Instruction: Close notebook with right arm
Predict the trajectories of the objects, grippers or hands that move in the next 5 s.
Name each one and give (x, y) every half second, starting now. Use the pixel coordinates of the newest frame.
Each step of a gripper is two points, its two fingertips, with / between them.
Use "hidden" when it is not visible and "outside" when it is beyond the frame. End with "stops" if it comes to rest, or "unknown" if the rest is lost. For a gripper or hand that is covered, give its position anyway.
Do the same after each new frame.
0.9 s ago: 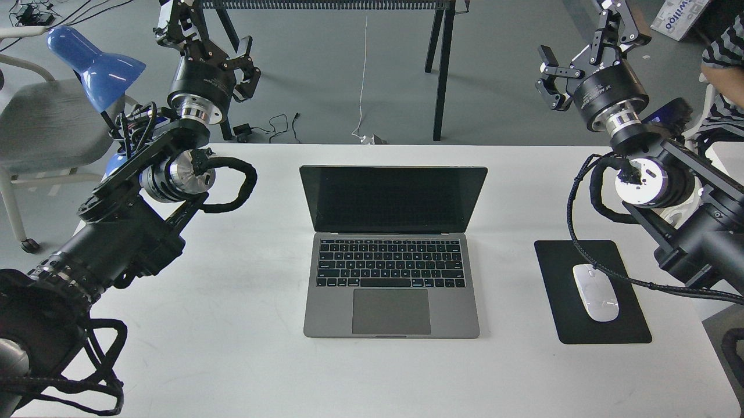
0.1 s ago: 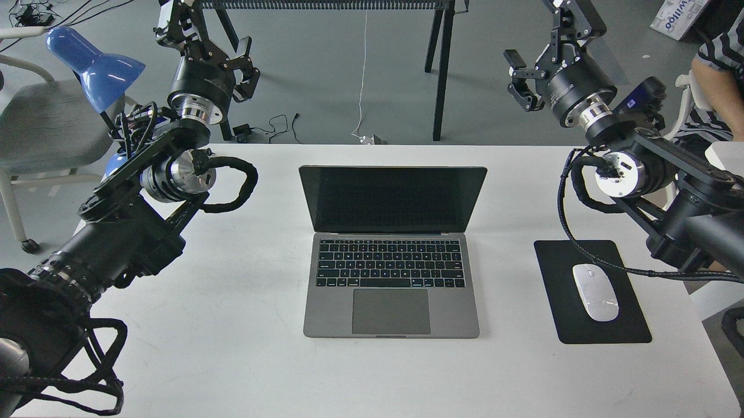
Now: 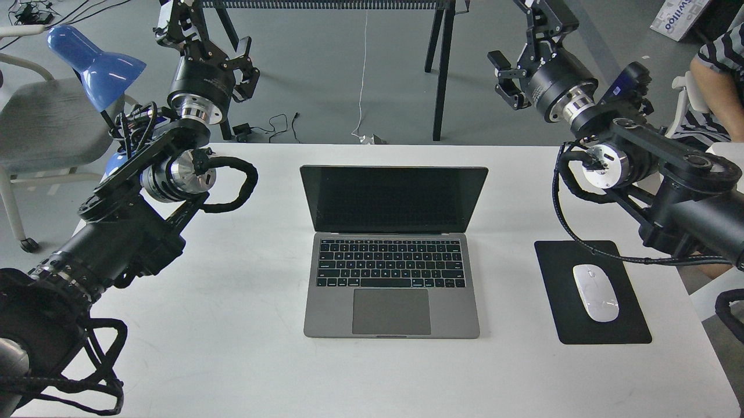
grey laptop: (392, 252) (392, 252) (392, 253) (392, 257) (392, 265) (392, 280) stops
robot's right gripper: outside/(490, 51) (441, 62)/(448, 105) (426, 87)/(439, 126) (425, 107)/(439, 145) (410, 137)/(426, 174) (397, 183)/(418, 214) (385, 227)/(408, 254) (374, 267)/(400, 290) (375, 282)/(403, 303) (373, 271)/(400, 292) (403, 50)/(406, 97)

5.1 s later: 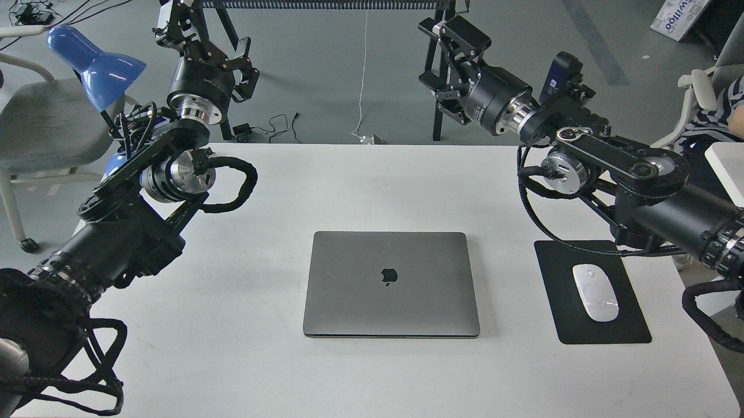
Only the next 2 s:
robot's right gripper: (435, 14)/(431, 65) outside/(478, 45) outside/(489, 38) outside/(487, 38) outside/(471, 35)

